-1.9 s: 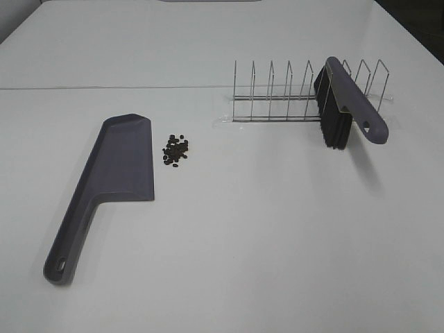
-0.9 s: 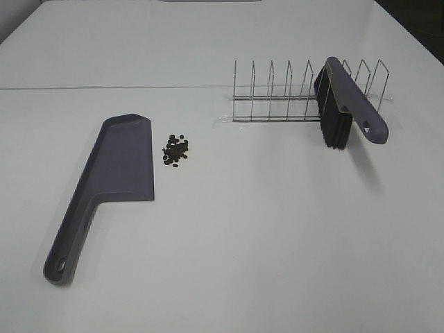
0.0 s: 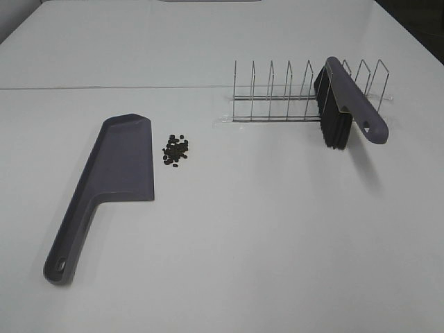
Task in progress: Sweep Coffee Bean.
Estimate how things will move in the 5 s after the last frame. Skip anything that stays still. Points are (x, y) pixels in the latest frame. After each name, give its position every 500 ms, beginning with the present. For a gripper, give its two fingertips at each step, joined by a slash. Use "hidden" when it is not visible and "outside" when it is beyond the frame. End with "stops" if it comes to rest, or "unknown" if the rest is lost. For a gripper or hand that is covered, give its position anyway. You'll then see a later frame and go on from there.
left gripper: outside outside outside outside outside outside outside (2, 190)/(58, 190) (27, 209)/(83, 209) (49, 224)/(101, 225) (60, 221)/(88, 225)

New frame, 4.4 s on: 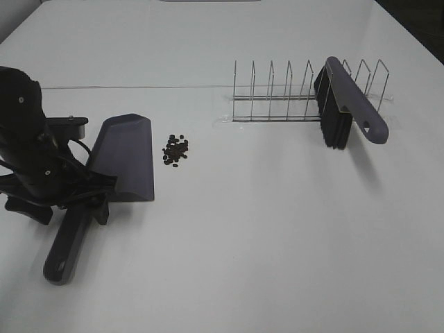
gray dustpan: (106, 186) (105, 187) (102, 171) (98, 154) (97, 154) (97, 154) (97, 153) stops
gray brush with black bristles: (345, 105) (345, 105) (345, 105) (345, 105) (345, 105) (345, 105) (345, 105) (345, 105) (345, 105) (345, 105) (352, 88)
left gripper: (46, 224)/(103, 224) (60, 223)/(89, 227) (56, 209)/(85, 212) (51, 194)/(81, 196) (50, 194)/(80, 196) (49, 194)/(80, 195) (49, 193)/(80, 194) (50, 191)/(82, 192) stops
right gripper: outside outside outside outside outside outside outside (351, 33)/(392, 32) (336, 62)/(375, 63) (328, 93)/(363, 93) (337, 81)/(368, 80)

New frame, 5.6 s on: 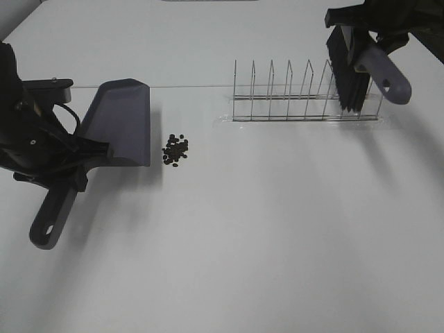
gray dustpan: (99, 151) (98, 153) (100, 162) (108, 188) (108, 194) stops
gray brush with black bristles: (361, 66) (368, 59) (364, 73) (334, 134) (315, 147) (273, 152) (214, 157) (192, 140) (215, 98) (237, 62) (230, 136)
pile of coffee beans: (176, 151) (176, 151) (176, 151) (176, 151) (176, 151) (176, 151) (155, 157) (134, 164) (131, 166) stops
left gripper: (51, 189)/(83, 191) (51, 191)/(82, 193) (53, 199)/(83, 202) (62, 225)/(90, 227) (63, 234)/(91, 236) stops
right gripper: (350, 63)/(375, 60) (357, 60)/(385, 54) (351, 76)/(381, 69) (316, 135)/(342, 129) (299, 151)/(323, 144) (258, 159)/(279, 148) (201, 164)/(221, 151) (179, 146)/(201, 134) (199, 101)/(223, 91) (218, 64)/(245, 55) (216, 141)/(239, 133)

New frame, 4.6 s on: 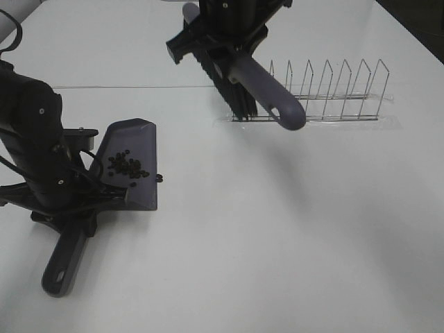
gray dustpan: (108, 194) (108, 194) (108, 194) (108, 194) (108, 194) (109, 194) (109, 182) (110, 164) stops
gray brush with black bristles: (239, 71) (220, 141) (174, 157) (169, 132) (236, 65) (337, 33) (397, 73) (388, 129) (379, 130) (368, 114) (359, 112)
pile of coffee beans: (128, 167) (128, 167) (126, 167) (121, 167) (122, 167) (123, 167) (124, 155) (124, 137) stops
left gripper: (63, 234)/(91, 236) (63, 234)/(91, 236) (63, 234)/(91, 236) (63, 234)/(91, 236) (63, 234)/(91, 236) (63, 233)/(91, 236) (64, 223)/(92, 225) (65, 207)/(94, 209) stops
right gripper: (222, 77)/(248, 68) (206, 145)/(229, 137) (162, 157)/(185, 149) (155, 132)/(181, 123) (215, 64)/(243, 54) (320, 35)/(351, 24) (387, 78)/(418, 68) (376, 132)/(404, 125) (367, 133)/(393, 127) (355, 118)/(379, 113) (347, 115)/(370, 111)

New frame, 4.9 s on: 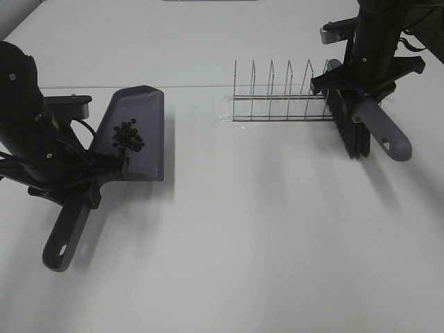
gray dustpan: (112, 164) (112, 164) (112, 164) (114, 164) (139, 170) (142, 184) (144, 191) stops
gray brush with black bristles: (360, 113) (356, 108) (352, 107) stops
pile of coffee beans: (128, 137) (128, 137) (128, 137) (130, 138) (151, 144) (150, 158) (150, 166) stops
left gripper: (65, 207)/(95, 208) (65, 207)/(95, 208) (66, 207)/(96, 208) (69, 207)/(98, 209) (94, 215)/(125, 216) (93, 222)/(137, 221) (83, 207)/(134, 206) (5, 176)/(23, 176) outside outside outside
right gripper: (348, 117)/(371, 112) (344, 112)/(368, 108) (340, 103)/(375, 99) (334, 91)/(386, 88) (326, 85)/(384, 82) (330, 83)/(389, 77) (336, 65)/(400, 58) (381, 93)/(441, 88) outside outside outside

